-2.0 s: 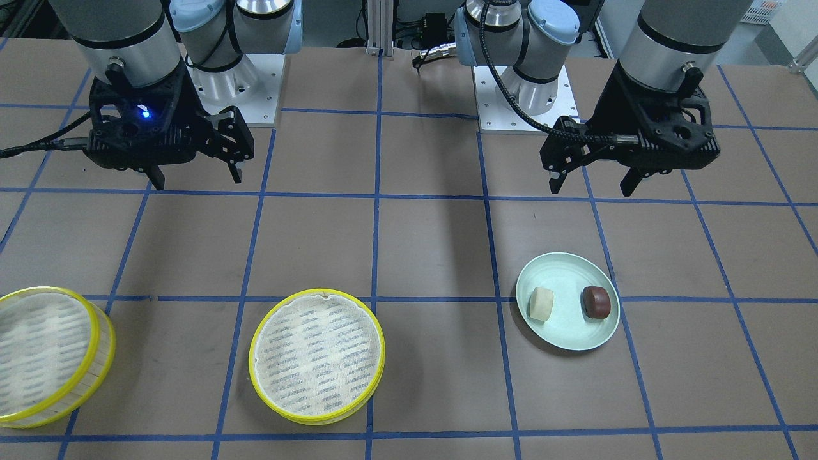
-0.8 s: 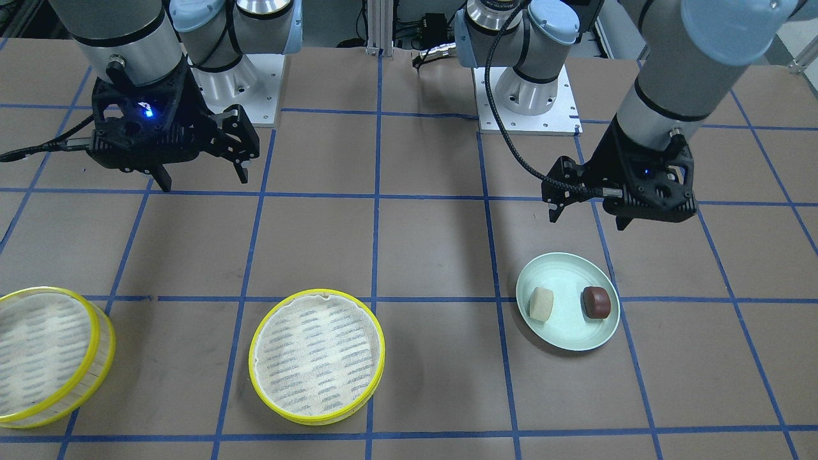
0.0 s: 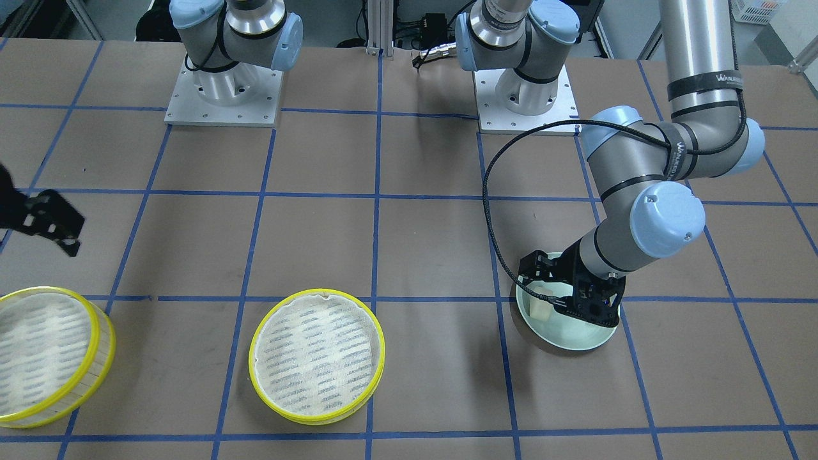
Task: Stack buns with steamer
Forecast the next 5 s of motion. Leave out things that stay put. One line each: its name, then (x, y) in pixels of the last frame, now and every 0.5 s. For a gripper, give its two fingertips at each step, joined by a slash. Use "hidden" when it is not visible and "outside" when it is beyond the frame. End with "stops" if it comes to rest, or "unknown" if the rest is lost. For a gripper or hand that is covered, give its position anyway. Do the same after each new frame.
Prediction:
white bun: (541, 304) (541, 310) (541, 318) (526, 327) (452, 339) (378, 351) (371, 344) (367, 336) (367, 336) (367, 336) hidden
yellow-rimmed steamer tray: (42, 356) (42, 356) (42, 356) (42, 355) (42, 348) (42, 341) (43, 338) (45, 335) (92, 332) (144, 331) (203, 333)
robot's left gripper: (572, 294)/(526, 281) (564, 302)/(528, 290) (547, 300)/(540, 298) (535, 313)/(529, 313) (447, 325)/(443, 325) (378, 339)/(374, 339) (355, 331)/(352, 331) (370, 323)/(341, 326) (384, 321)/(336, 325) (516, 327)/(465, 329) (612, 312)/(562, 311)
robot's right gripper: (81, 249)/(7, 249) outside outside outside outside outside outside outside outside (96, 315)/(91, 314) (204, 309)/(200, 308)

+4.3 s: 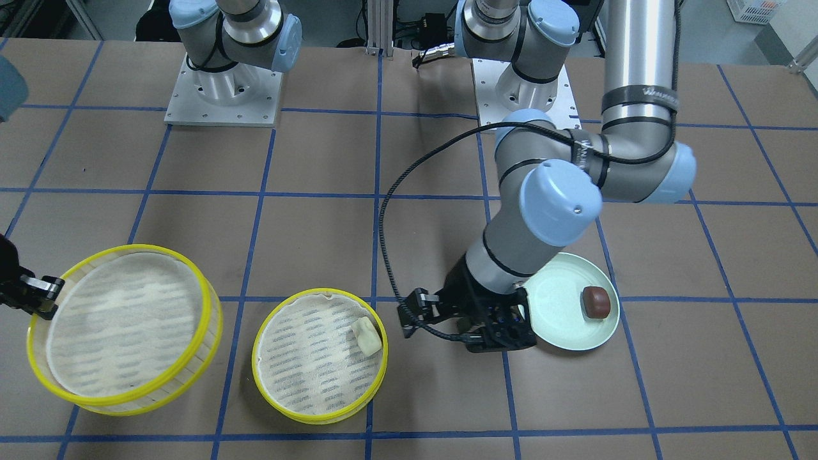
brown bun: (596, 302) (596, 302) (596, 302) (596, 302) (602, 309) (609, 318) (600, 325) (566, 329) (536, 331) (508, 330) (426, 330)
yellow-rimmed steamer tray: (125, 330) (185, 333) (245, 335) (304, 338) (311, 340) (312, 342) (314, 344) stops
robot's left gripper: (468, 329)/(418, 332) (595, 316)/(543, 317) (623, 300)/(578, 297) (612, 298)/(570, 295) (603, 300)/(571, 297) (596, 308)/(588, 307) (604, 320)/(598, 320) (567, 325)/(562, 325) (531, 323)/(525, 324) (505, 325)/(499, 325) (425, 328)/(419, 329)
robot's right gripper: (58, 314)/(53, 313) (177, 311)/(172, 310) (232, 309)/(227, 308) (244, 312)/(240, 311) (244, 320)/(240, 318) (250, 321)/(246, 320) (253, 321)/(249, 320) (258, 321)/(254, 320) (258, 320)/(254, 319) (268, 324)/(230, 313) (215, 279)/(155, 266)

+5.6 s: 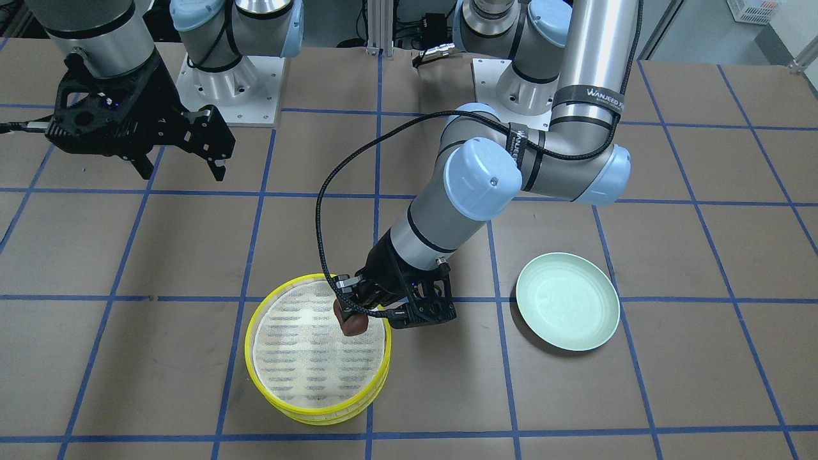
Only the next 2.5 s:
robot's left gripper: (351, 315)/(345, 316) (369, 312)/(325, 317) (377, 313)/(326, 318) (468, 315)/(413, 320) (587, 267)/(527, 269) (615, 206)/(553, 205)

